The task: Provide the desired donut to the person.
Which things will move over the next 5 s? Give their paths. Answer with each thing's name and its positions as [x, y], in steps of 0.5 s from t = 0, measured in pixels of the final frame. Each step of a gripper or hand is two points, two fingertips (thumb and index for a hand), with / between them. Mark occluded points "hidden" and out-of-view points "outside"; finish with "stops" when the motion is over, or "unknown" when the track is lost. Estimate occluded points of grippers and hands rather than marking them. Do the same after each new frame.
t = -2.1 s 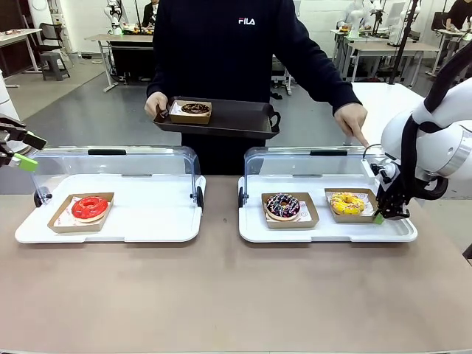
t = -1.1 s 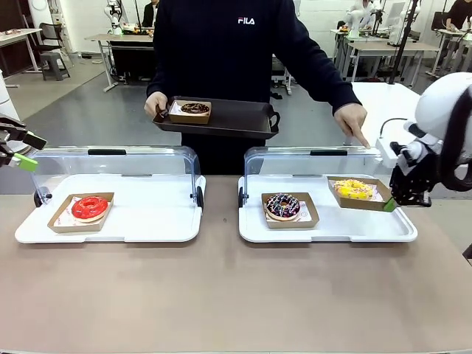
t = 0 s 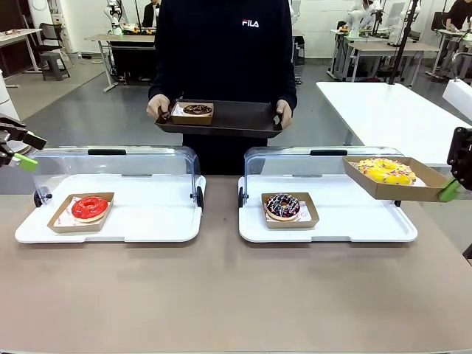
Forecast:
yellow donut in cardboard box: [395, 178] [398, 177] [398, 177] [398, 177] [398, 177] [393, 173] [353, 146] [270, 112] [255, 124] [253, 127] [258, 133]
black serving tray: [219, 119] [218, 121] [218, 128] [219, 135] stops
chocolate donut in cardboard box: [192, 113] [191, 115] [190, 121] [188, 128] stops
hand on the left: [165, 112]/[157, 118] [163, 113]/[155, 119] [156, 119]/[151, 127] [149, 125]/[146, 134] [143, 126]/[143, 137] stops
hand on the right: [280, 113]/[283, 127] [277, 120]/[283, 131] [285, 124]/[290, 135] [293, 128]/[298, 139] [296, 130]/[301, 141] stops
robot's right gripper: [444, 198]/[445, 199] [446, 198]/[447, 198] [446, 198]/[446, 198] [446, 198]/[446, 198] [446, 198]/[446, 198] [446, 198]/[446, 198] [390, 160]/[390, 161] [290, 127]/[290, 128] [274, 138]/[274, 139] [271, 139]/[271, 139] [276, 122]/[276, 145]

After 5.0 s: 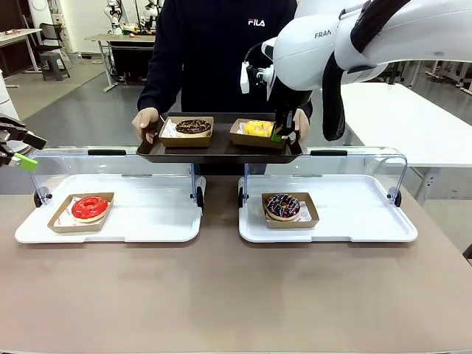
yellow donut in cardboard box: [258, 133] [257, 133] [257, 133] [256, 129] [255, 121] [285, 107] [324, 92] hidden hidden hidden hidden
black serving tray: [219, 138] [219, 138] [219, 138] [219, 133] [223, 125] [266, 116] [317, 104] [351, 112] [382, 125] [399, 132] [400, 133]
chocolate donut in cardboard box: [187, 131] [187, 131] [187, 131] [187, 127] [192, 120] [238, 114] [305, 104] hidden hidden hidden [406, 137]
hand on the left: [142, 127]/[145, 139] [142, 127]/[145, 139] [142, 127]/[145, 139] [145, 123]/[146, 134] [152, 117]/[153, 128] [210, 115]/[217, 129] [300, 110]/[306, 122] [358, 117]/[362, 127] [408, 128]/[408, 136] [427, 133]/[426, 143] [421, 136]/[423, 146]
hand on the right: [296, 130]/[302, 142] [296, 130]/[302, 142] [296, 129]/[301, 142] [294, 127]/[298, 140] [289, 120]/[292, 132] outside [336, 82]/[332, 86] outside outside outside outside
robot's right gripper: [276, 122]/[276, 145] [275, 127]/[275, 145] [274, 122]/[273, 145] [276, 120]/[275, 142] [274, 122]/[272, 143] [281, 118]/[280, 140] [365, 108]/[369, 133] [402, 123]/[403, 147] [410, 129]/[411, 150] [413, 126]/[413, 146] [413, 126]/[413, 146]

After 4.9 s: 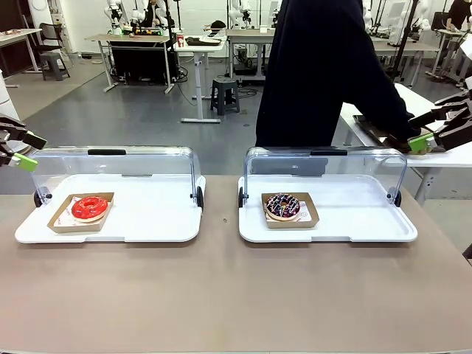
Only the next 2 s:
hand on the left: [421, 136]/[423, 146] outside [291, 167]/[286, 177] outside outside

